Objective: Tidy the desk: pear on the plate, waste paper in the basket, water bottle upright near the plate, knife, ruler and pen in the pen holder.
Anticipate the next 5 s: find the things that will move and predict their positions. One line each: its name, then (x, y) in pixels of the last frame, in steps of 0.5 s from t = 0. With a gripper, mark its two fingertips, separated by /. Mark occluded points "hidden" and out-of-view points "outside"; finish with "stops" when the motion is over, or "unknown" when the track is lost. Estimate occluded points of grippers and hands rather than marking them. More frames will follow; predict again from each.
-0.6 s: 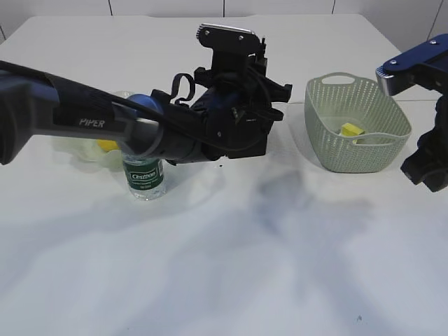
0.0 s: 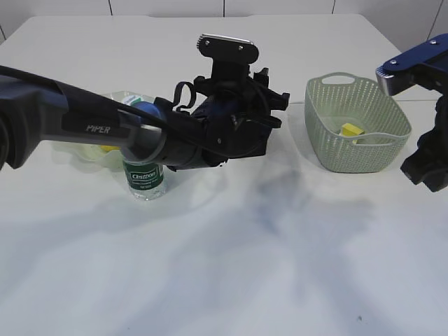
robot's left gripper: (251, 66)/(266, 68) (246, 55)/(264, 57) (247, 17)/(267, 18) outside (141, 15)/(160, 14) (22, 47)/(45, 49) outside outside outside outside outside
robot's right gripper: (433, 183)/outside (431, 183)/outside (433, 181)/outside (428, 174)/(447, 162) (427, 173)/(447, 162) (423, 170)/(444, 162) (402, 108)/(428, 99) (389, 120)/(421, 111) (429, 187)/outside outside outside

